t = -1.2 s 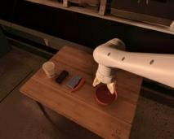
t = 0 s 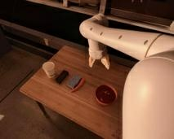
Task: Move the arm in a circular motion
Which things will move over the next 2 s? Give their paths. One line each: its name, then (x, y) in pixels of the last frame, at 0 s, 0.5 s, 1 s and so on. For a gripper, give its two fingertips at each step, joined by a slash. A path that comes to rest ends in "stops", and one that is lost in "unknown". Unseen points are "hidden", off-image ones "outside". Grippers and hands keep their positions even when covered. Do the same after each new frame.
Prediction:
robot gripper: (91, 67)/(108, 69) (88, 75)/(106, 76) (86, 83)/(105, 83) (84, 90)/(103, 90) (91, 79)/(110, 81)

